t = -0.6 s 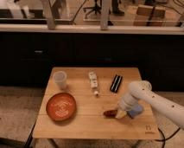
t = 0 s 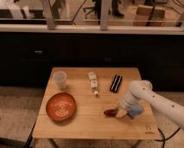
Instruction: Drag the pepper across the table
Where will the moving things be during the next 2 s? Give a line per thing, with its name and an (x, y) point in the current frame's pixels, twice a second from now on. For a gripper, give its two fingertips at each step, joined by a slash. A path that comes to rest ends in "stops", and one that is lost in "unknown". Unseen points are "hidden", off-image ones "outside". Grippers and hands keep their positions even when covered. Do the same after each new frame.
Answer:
dark red pepper: (112, 113) (112, 108) (112, 104) (114, 101) (115, 99)
robot's right gripper: (116, 113)/(116, 112) (115, 110)/(115, 109) (115, 105)/(115, 104) (117, 102)/(117, 101) (119, 99)/(119, 98)

